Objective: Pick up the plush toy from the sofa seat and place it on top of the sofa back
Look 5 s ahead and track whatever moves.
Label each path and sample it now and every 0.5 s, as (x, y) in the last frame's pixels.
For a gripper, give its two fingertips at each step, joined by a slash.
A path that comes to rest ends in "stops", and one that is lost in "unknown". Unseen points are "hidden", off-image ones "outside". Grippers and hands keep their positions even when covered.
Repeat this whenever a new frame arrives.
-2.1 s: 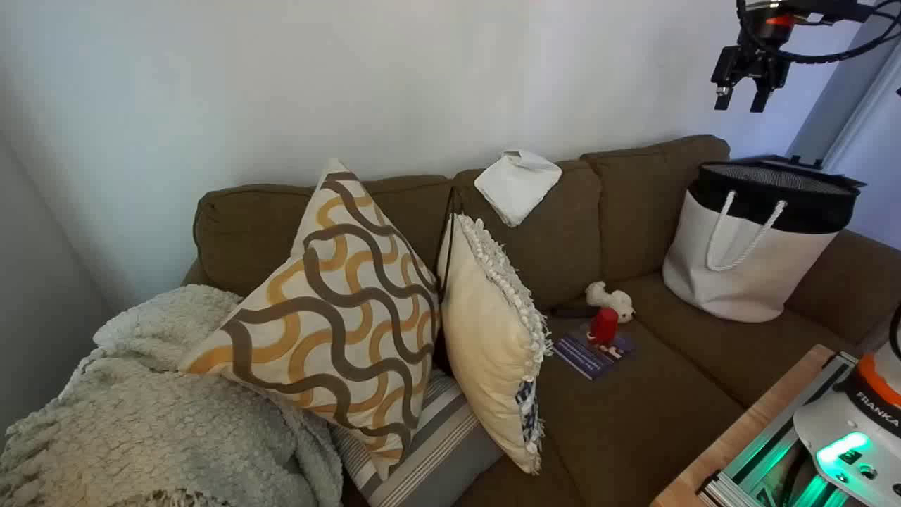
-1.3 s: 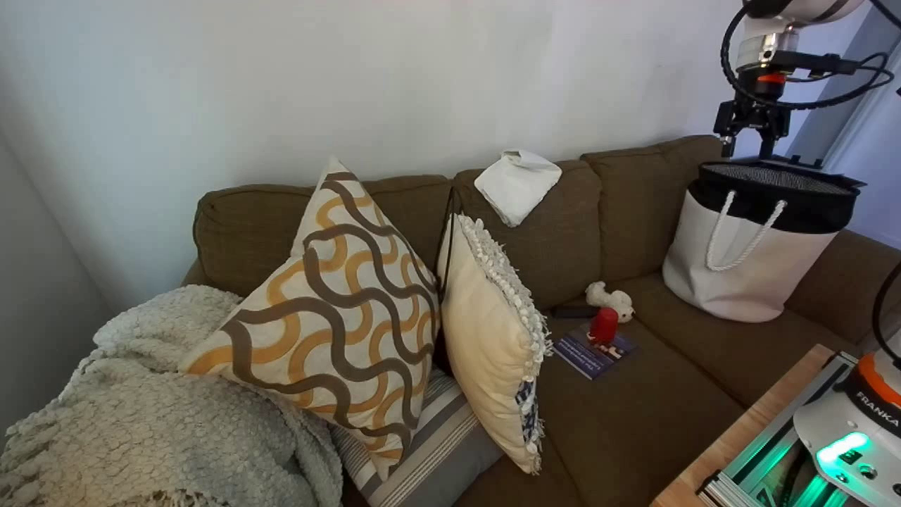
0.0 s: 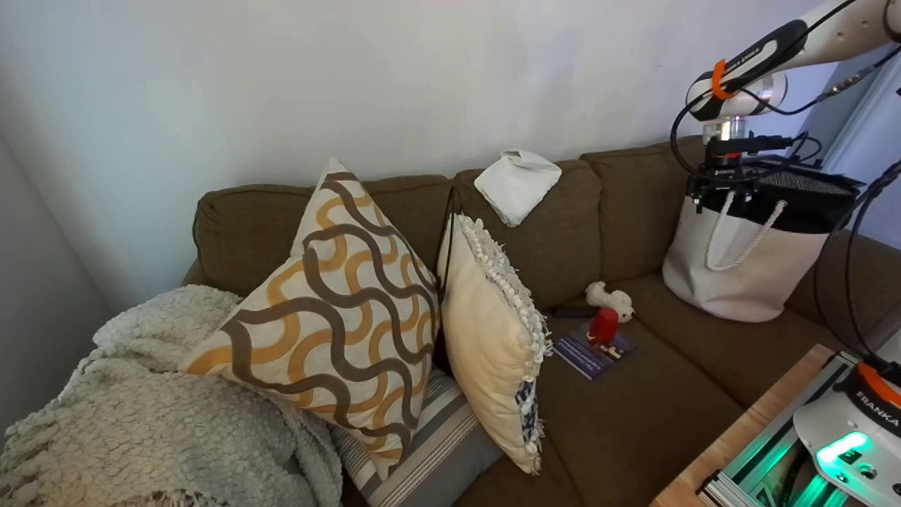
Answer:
gripper: (742, 211)/(703, 213) (708, 218)/(674, 221) (704, 215)/(672, 224) (674, 228)/(651, 241) (633, 246)/(617, 258) (628, 284)/(617, 291) (628, 282)/(616, 290) (630, 282)/(614, 292) (629, 290)/(613, 299) (622, 299)/(615, 303) (620, 301)/(618, 303)

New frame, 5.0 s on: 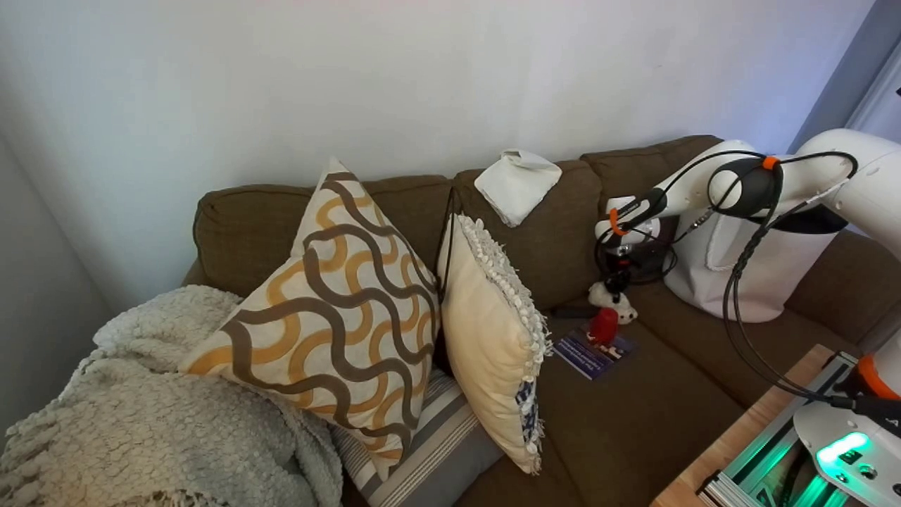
white plush toy: (612, 301) (615, 292) (626, 270) (642, 242) (662, 220) (676, 163) (669, 108) (658, 113) (634, 119) (615, 129) (596, 139)
gripper: (620, 301)/(618, 303) (619, 293)/(618, 294) (631, 266)/(629, 267) (649, 232)/(647, 234) (664, 226)/(661, 228) (691, 148)/(687, 150) (684, 100)/(681, 102) (679, 105)/(676, 107) (641, 119)/(639, 121) (619, 132)/(618, 133) (603, 135)/(602, 136)

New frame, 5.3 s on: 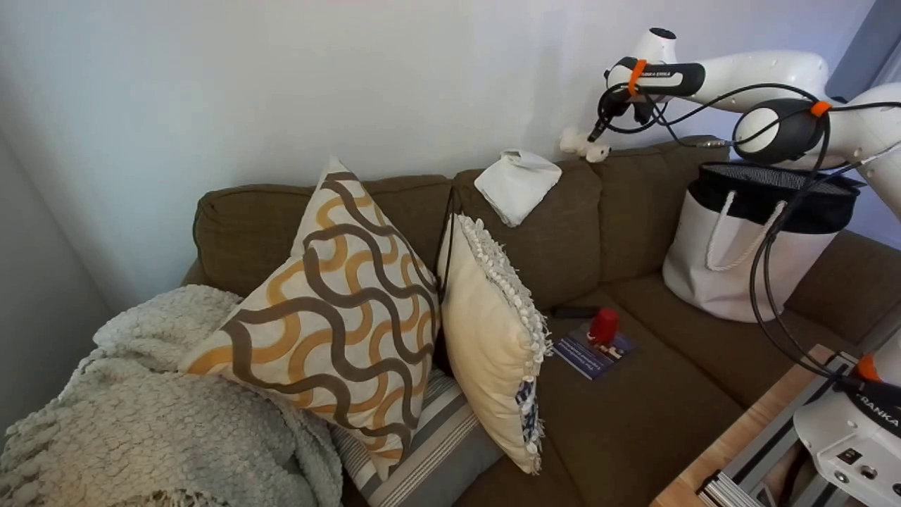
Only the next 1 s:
white plush toy: (583, 145) (584, 160) (585, 176)

